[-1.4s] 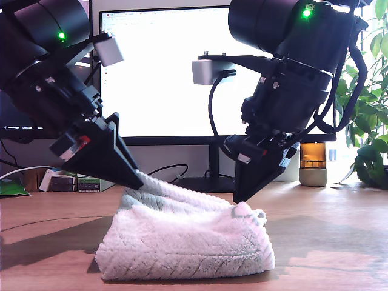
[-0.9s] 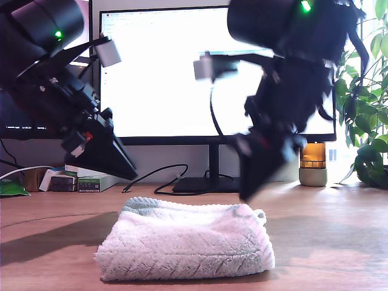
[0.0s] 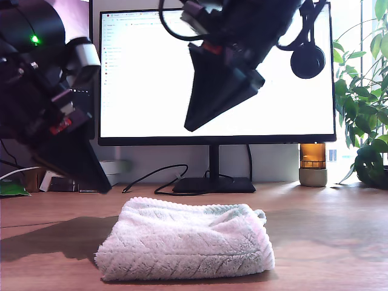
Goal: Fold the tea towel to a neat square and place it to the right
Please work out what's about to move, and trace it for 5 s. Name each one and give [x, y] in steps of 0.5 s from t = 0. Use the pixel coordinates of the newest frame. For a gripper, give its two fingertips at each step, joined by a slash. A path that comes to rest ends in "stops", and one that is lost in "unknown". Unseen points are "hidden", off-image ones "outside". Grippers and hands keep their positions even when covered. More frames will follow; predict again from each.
pale pink tea towel: [186, 239] [186, 239] [186, 239] [186, 239] [229, 230] [299, 225] [370, 224] [386, 229] stops
left gripper: [105, 192]/[110, 187] [92, 129]/[96, 124] [80, 93]/[83, 88] [76, 87]/[80, 82] [76, 90]/[80, 84] [76, 91]/[80, 85] [76, 91]/[80, 85] [77, 90]/[81, 84] [78, 86]/[82, 80] [76, 82]/[81, 76] [46, 80]/[51, 74]
right gripper: [186, 127]/[192, 131] [161, 157]/[165, 160] [154, 186]/[157, 190] [157, 220]/[161, 224] [201, 233]/[206, 235] [277, 225]/[282, 227] [365, 223]/[370, 225] outside outside outside outside

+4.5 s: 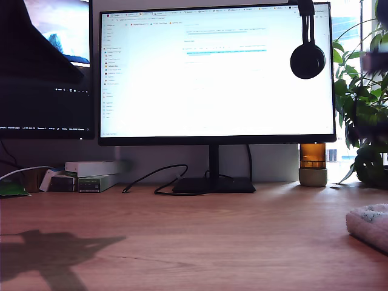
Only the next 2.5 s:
left gripper: [79, 82]/[84, 76] [49, 80]/[54, 74] [25, 76]/[30, 70] outside outside outside

